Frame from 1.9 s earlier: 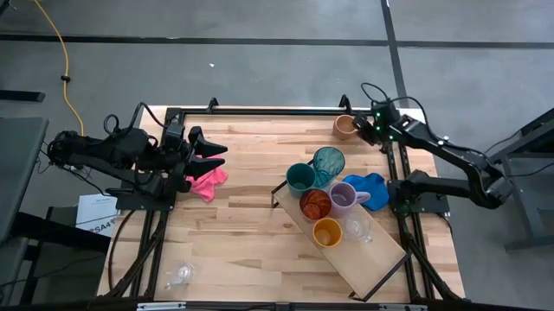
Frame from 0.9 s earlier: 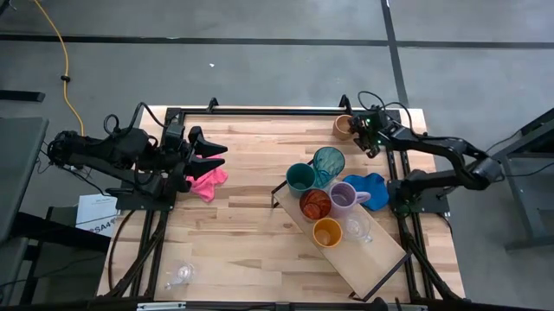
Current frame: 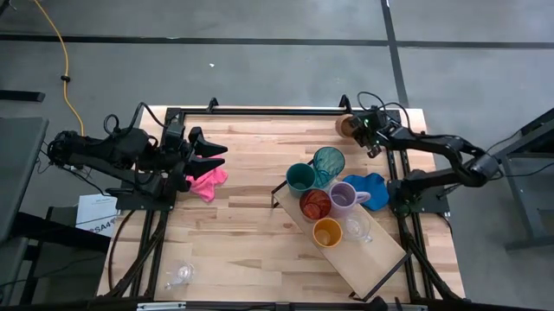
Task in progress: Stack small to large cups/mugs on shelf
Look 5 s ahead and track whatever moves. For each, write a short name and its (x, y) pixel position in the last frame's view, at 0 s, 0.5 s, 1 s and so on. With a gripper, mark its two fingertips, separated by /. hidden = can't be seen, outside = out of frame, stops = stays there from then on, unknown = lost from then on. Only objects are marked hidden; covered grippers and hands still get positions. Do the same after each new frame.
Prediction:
peach mug with flat handle: (347, 126) (357, 113) (369, 100) (355, 124) (345, 139) (348, 136) (377, 182) (403, 231) (399, 237) (395, 242) (390, 246)
robot's left gripper: (228, 150)/(225, 160) (228, 150)/(225, 160) (231, 143)/(231, 155) (255, 130)/(255, 145) (259, 133)/(259, 149) stops
robot's right gripper: (351, 135)/(352, 135) (361, 120)/(361, 120) (370, 104)/(370, 104) (360, 121)/(360, 120) (343, 137)/(343, 137) (346, 138)/(346, 138) (383, 181)/(383, 180) (414, 226)/(414, 226) (413, 235)/(414, 235) (408, 239)/(408, 239) (403, 246)/(404, 246)

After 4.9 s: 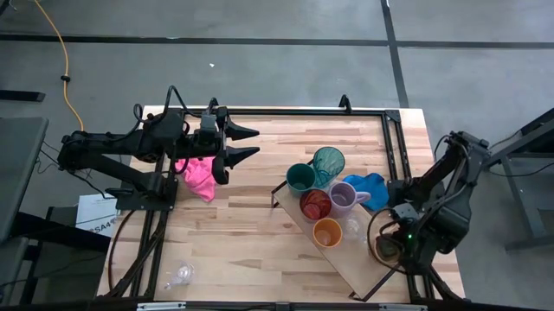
robot's left gripper: (260, 133)/(260, 148) (260, 133)/(260, 148) (260, 133)/(260, 148) (260, 133)/(260, 148) (260, 135)/(260, 149) (254, 152)/(251, 164) (247, 153)/(244, 167) (241, 150)/(239, 165) (242, 151)/(239, 164) (240, 150)/(238, 164) (226, 220)/(226, 232)
robot's right gripper: (401, 245)/(402, 245) (401, 248)/(403, 247) (397, 248)/(404, 246) (398, 245)/(408, 241) (371, 241)/(371, 234) (341, 163)/(344, 153) (323, 140)/(325, 131) (342, 143)/(342, 142) (358, 141)/(358, 141) (356, 144)/(356, 144) (351, 147)/(351, 147)

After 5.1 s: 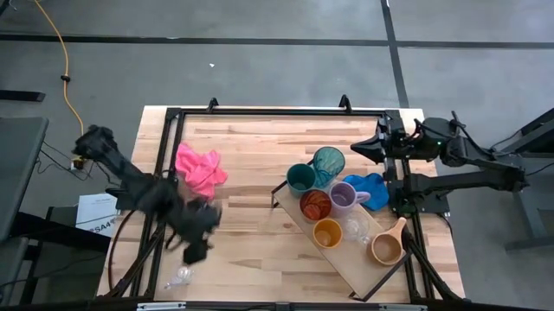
small clear mug: (181, 275) (181, 275) (181, 275) (182, 274) (193, 260) (226, 201) (231, 175) (237, 200) (243, 224) (258, 252) (300, 286)
robot's left gripper: (213, 235)/(213, 248) (178, 261)/(179, 275) (178, 253)/(179, 266) (178, 258)/(178, 263) (196, 256)/(196, 257) (221, 179)/(221, 179) (231, 161)/(231, 161) (233, 163)/(233, 163) (239, 172)/(239, 172) (254, 238)/(254, 238) (296, 273)/(296, 273)

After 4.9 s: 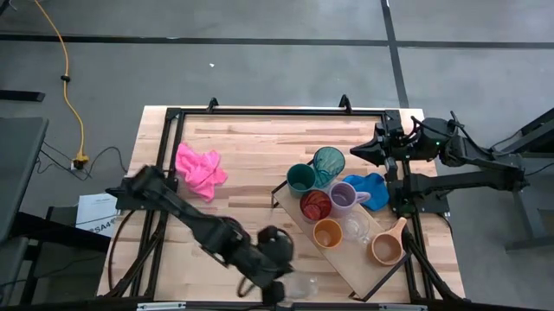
small clear mug: (299, 286) (305, 288) (316, 290) (319, 286) (266, 209) (249, 152) (259, 145) (274, 149) (279, 154) stops
robot's left gripper: (292, 270)/(292, 270) (297, 275)/(297, 275) (304, 276)/(304, 276) (319, 264)/(319, 264) (255, 201)/(255, 201) (236, 137)/(236, 137) (248, 137)/(248, 137) (266, 141)/(266, 141) (272, 148)/(272, 148) stops

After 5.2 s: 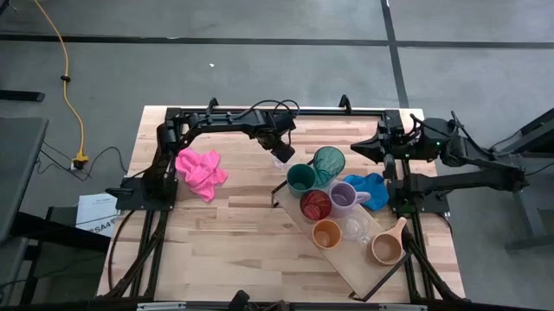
robot's left gripper: (273, 146)/(277, 150) (266, 136)/(274, 142) (250, 99)/(258, 106) (251, 140)/(252, 141) (238, 169)/(238, 169) (216, 164)/(216, 164) (219, 161)/(219, 161) stops
robot's right gripper: (351, 147)/(351, 147) (351, 147)/(351, 147) (351, 147)/(351, 147) (351, 147)/(351, 147) (351, 147)/(351, 147) (351, 147)/(351, 147) (340, 133)/(340, 133) (290, 108)/(290, 108) (286, 141)/(286, 141) (284, 144)/(291, 141) (283, 151)/(290, 146)

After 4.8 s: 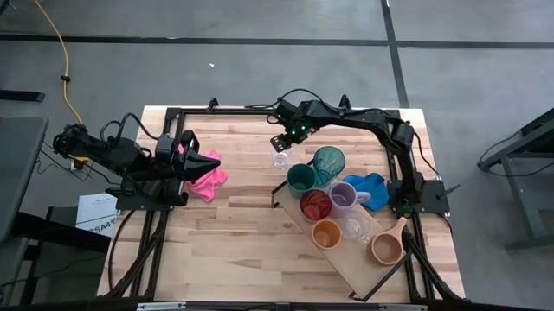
small clear mug: (280, 156) (280, 156) (295, 148) (318, 135) (342, 121) (351, 132) (360, 143) (370, 155) (364, 194) (358, 234) (353, 266)
robot's left gripper: (220, 163)/(220, 163) (220, 163)/(220, 163) (220, 163)/(220, 163) (223, 160)/(223, 160) (240, 137)/(240, 137) (252, 120)/(252, 120) stops
robot's right gripper: (282, 148)/(290, 144) (284, 151)/(289, 148) (286, 148)/(286, 148) (304, 111)/(304, 111) (348, 113)/(348, 113) (360, 117)/(360, 117) (359, 119)/(359, 119) (371, 141)/(371, 141) (380, 210)/(380, 210) (366, 243)/(366, 243) (361, 251)/(361, 251)

